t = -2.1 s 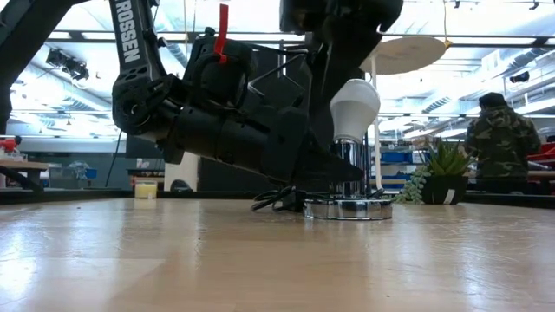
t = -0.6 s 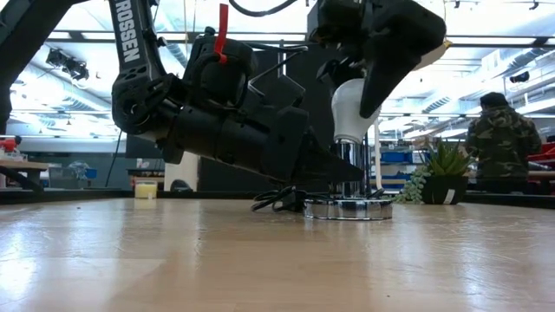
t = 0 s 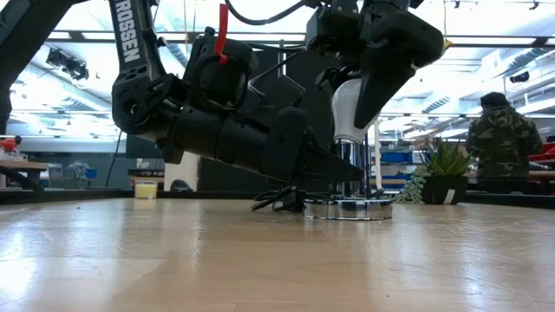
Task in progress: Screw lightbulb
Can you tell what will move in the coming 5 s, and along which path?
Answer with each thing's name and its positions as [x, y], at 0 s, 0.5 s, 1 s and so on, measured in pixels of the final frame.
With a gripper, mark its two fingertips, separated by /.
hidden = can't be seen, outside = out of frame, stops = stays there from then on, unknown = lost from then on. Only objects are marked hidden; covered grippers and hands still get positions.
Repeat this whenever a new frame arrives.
white lightbulb: [355, 114] [353, 107] [350, 101] [348, 96] [347, 101] [345, 106] [344, 109] stops
robot's right gripper: [357, 126]/[333, 133] [351, 112]/[330, 120] [353, 102]/[330, 107] [355, 110]/[330, 116] [354, 123]/[326, 126] [360, 137]/[331, 138] [346, 136]/[319, 136] [354, 133]/[329, 137] [341, 132]/[336, 139] [321, 132]/[340, 141] [321, 122]/[334, 137]

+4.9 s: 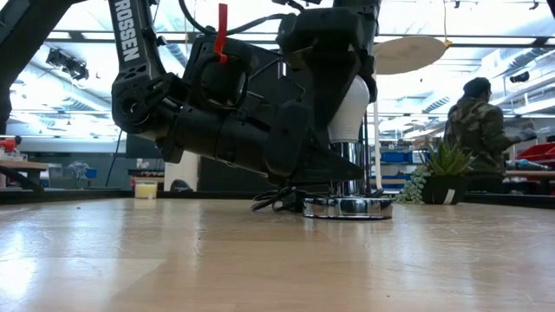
robot's right gripper: [321, 128]/[335, 141] [337, 103]/[331, 118] [365, 111]/[320, 115] [367, 122]/[315, 126] [358, 121]/[320, 126] [353, 119]/[320, 125] [342, 118]/[328, 127] [323, 127]/[331, 137] [313, 136]/[339, 145] [311, 137]/[339, 145] [308, 121]/[330, 136]

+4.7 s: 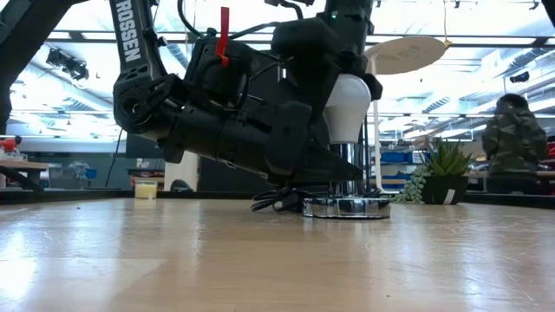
robot's right gripper: [305, 130]/[332, 141] [316, 106]/[331, 124] [344, 80]/[326, 100] [379, 101]/[332, 108] [365, 124]/[320, 127] [353, 125]/[323, 128] [341, 122]/[324, 131] [329, 129]/[336, 138] [317, 141]/[346, 148] [313, 135]/[342, 145] [340, 121]/[329, 138]

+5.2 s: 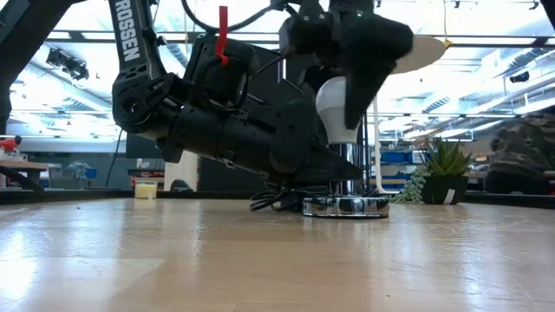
robot's right gripper: [350, 127]/[322, 134] [354, 132]/[318, 133] [361, 136]/[321, 139] [360, 134]/[320, 139] [355, 133]/[322, 140] [344, 132]/[323, 140] [333, 132]/[327, 139] [325, 133]/[335, 141] [319, 130]/[341, 142] [319, 112]/[335, 131] [345, 109]/[318, 121]

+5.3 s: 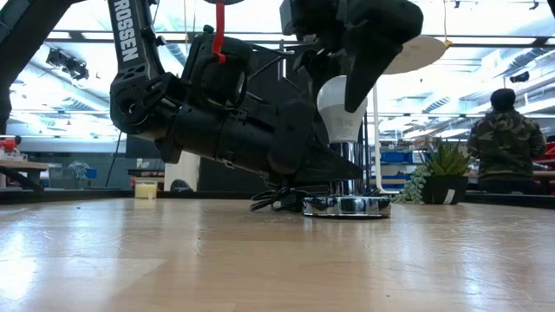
robot's right gripper: [349, 110]/[317, 120] [344, 111]/[308, 117] [347, 110]/[309, 115] [349, 113]/[311, 116] [346, 114]/[311, 116] [345, 114]/[314, 117] [353, 119]/[323, 125] [352, 131]/[322, 137] [342, 133]/[321, 137] [342, 132]/[333, 139] [320, 132]/[339, 140]

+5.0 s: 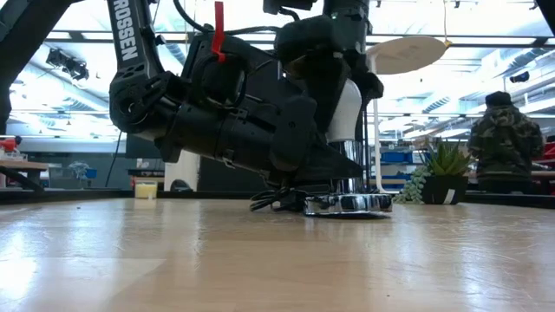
robot's right gripper: [320, 132]/[339, 140] [324, 125]/[328, 134] [364, 127]/[310, 128] [358, 129]/[316, 129] [347, 127]/[323, 131] [323, 127]/[341, 135] [333, 114]/[316, 126] [360, 123]/[305, 121] [354, 125]/[316, 127] [334, 123]/[319, 130] [320, 123]/[332, 133]

